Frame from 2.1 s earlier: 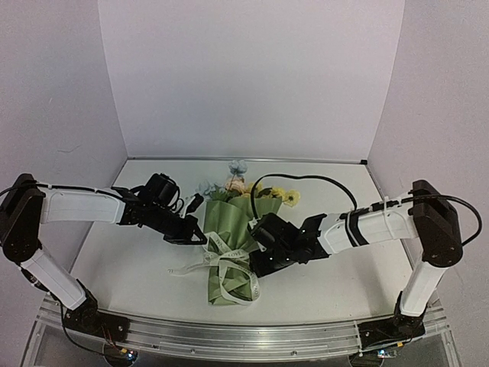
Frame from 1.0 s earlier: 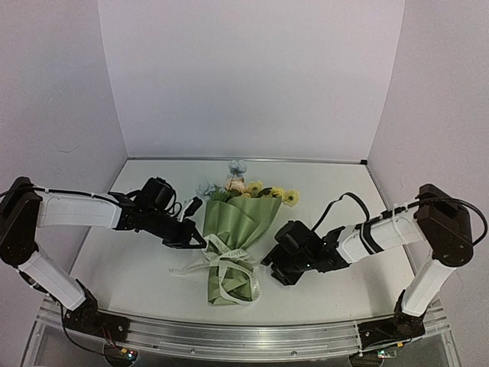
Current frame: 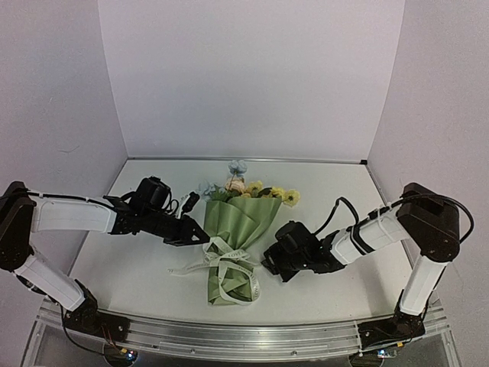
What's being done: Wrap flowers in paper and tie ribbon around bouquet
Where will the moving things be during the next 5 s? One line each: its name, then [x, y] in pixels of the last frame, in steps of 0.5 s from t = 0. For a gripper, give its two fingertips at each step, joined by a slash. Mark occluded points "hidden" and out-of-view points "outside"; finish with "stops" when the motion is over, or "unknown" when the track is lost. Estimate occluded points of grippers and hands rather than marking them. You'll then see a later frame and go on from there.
white printed ribbon: [225, 267] [225, 267] [226, 263] [226, 259] [226, 258] [227, 264] [227, 265] [227, 264] [226, 259] [226, 257] [226, 261]
left gripper: [209, 239]/[208, 242] [211, 247]/[211, 252] [208, 241]/[208, 245] [205, 236]/[204, 239] [205, 235]/[204, 238] [210, 241]/[209, 246] [215, 245]/[213, 250] [215, 245]/[213, 251] [210, 242]/[207, 247] [208, 241]/[206, 246] [210, 244]/[207, 250]
right gripper: [262, 261]/[265, 265] [262, 261]/[265, 265] [266, 257]/[269, 261] [269, 253]/[272, 258] [273, 252]/[276, 257] [279, 257]/[283, 262] [279, 256]/[283, 261] [277, 253]/[281, 259] [274, 253]/[277, 258] [271, 251]/[273, 255] [266, 243]/[271, 247]

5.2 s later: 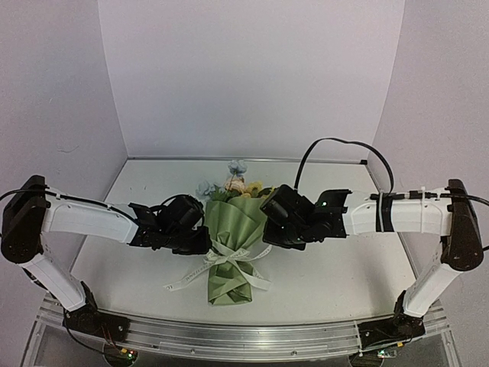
right gripper: [264, 240]/[270, 244] [264, 241]/[270, 245] [264, 242]/[270, 245] [266, 246]/[272, 250] [269, 253]/[271, 257] [273, 257]/[275, 262] [276, 258]/[278, 264] [280, 259]/[281, 264] [283, 258]/[284, 263] [285, 257]/[287, 262] [286, 256]/[289, 261]

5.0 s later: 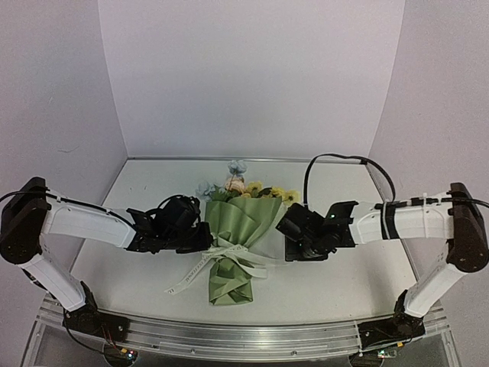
left gripper: [213, 241]/[210, 247] [212, 243]/[209, 248] [212, 241]/[209, 247] [207, 241]/[205, 246] [198, 244]/[196, 249] [190, 250]/[188, 254] [185, 247]/[183, 252] [181, 244]/[180, 248] [184, 243]/[182, 247] [187, 242]/[185, 246] [194, 247]/[191, 252]
right gripper: [286, 256]/[289, 261] [254, 269]/[260, 288] [256, 271]/[261, 286] [267, 270]/[270, 281] [275, 269]/[278, 279] [280, 272]/[284, 281] [285, 275]/[288, 284] [289, 277]/[292, 286] [289, 273]/[293, 283] [289, 270]/[293, 280] [277, 267]/[281, 278]

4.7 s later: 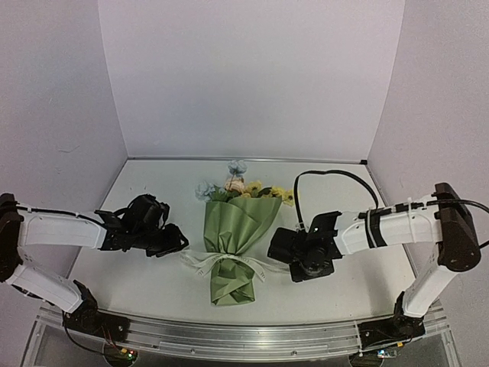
white printed ribbon: [230, 261] [237, 261] [244, 261] [251, 261] [249, 261] [245, 260] [240, 259] [238, 259] [239, 259] [237, 259] [234, 259]
left gripper: [188, 242]/[186, 246] [197, 250]/[194, 255] [205, 258]/[202, 264] [214, 267]/[210, 272] [208, 262]/[205, 268] [204, 261]/[201, 266] [203, 261]/[201, 265] [204, 266]/[201, 270] [206, 266]/[203, 271] [202, 263]/[200, 269] [195, 259]/[193, 264]
right gripper: [290, 268]/[293, 279] [270, 266]/[275, 278] [250, 264]/[257, 277] [231, 261]/[238, 275] [235, 262]/[241, 274] [245, 265]/[250, 275] stops

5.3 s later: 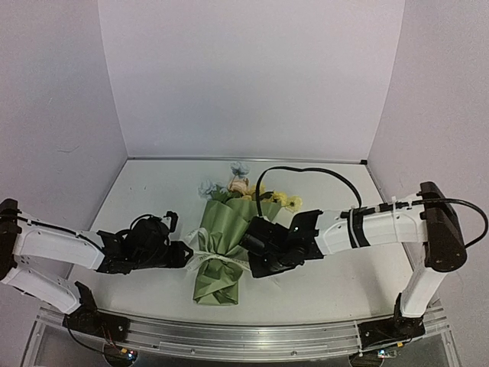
white printed ribbon: [233, 258] [233, 259] [236, 260] [246, 262] [246, 263] [242, 262] [237, 262] [236, 262] [243, 261] [249, 261] [249, 261]
left gripper: [193, 251]/[191, 255] [189, 245]/[188, 248] [197, 270]/[194, 275] [210, 261]/[206, 270] [207, 261]/[204, 271] [204, 261]/[201, 271] [199, 260]/[197, 267] [198, 259]/[196, 264] [204, 259]/[202, 264] [209, 259]/[207, 264] [212, 260]/[210, 264]
right gripper: [249, 264]/[253, 275] [248, 253]/[253, 268] [261, 240]/[265, 255] [273, 222]/[277, 241] [264, 225]/[269, 244] [220, 244]/[227, 258] [210, 257]/[217, 268] [213, 256]/[220, 267] [222, 253]/[229, 265] [230, 251]/[236, 263] [230, 251]/[236, 262]

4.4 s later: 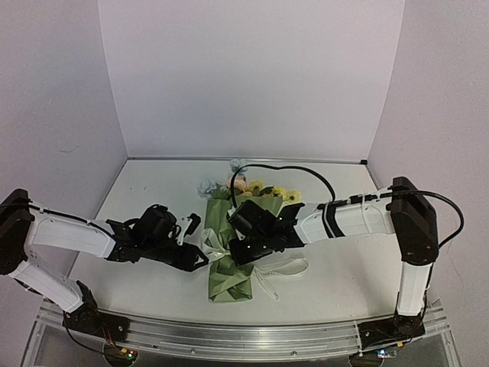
white printed ribbon: [249, 261] [249, 261] [248, 261] [247, 260] [243, 260] [236, 259] [229, 258] [223, 260] stops
left gripper: [209, 259]/[207, 264] [211, 260]/[209, 264] [213, 261]/[211, 264] [207, 260]/[206, 264] [198, 261]/[197, 265] [186, 264]/[185, 268] [173, 266]/[171, 271] [167, 267]/[163, 273] [186, 245]/[182, 251] [201, 232]/[198, 237] [203, 238]/[201, 242]
right gripper: [230, 252]/[236, 263] [230, 251]/[236, 262] [230, 251]/[236, 262] [222, 247]/[228, 258] [217, 247]/[224, 258] [220, 252]/[227, 263] [221, 252]/[228, 264] [223, 252]/[230, 265] [252, 251]/[258, 264] [274, 252]/[279, 266] [274, 259]/[278, 272]

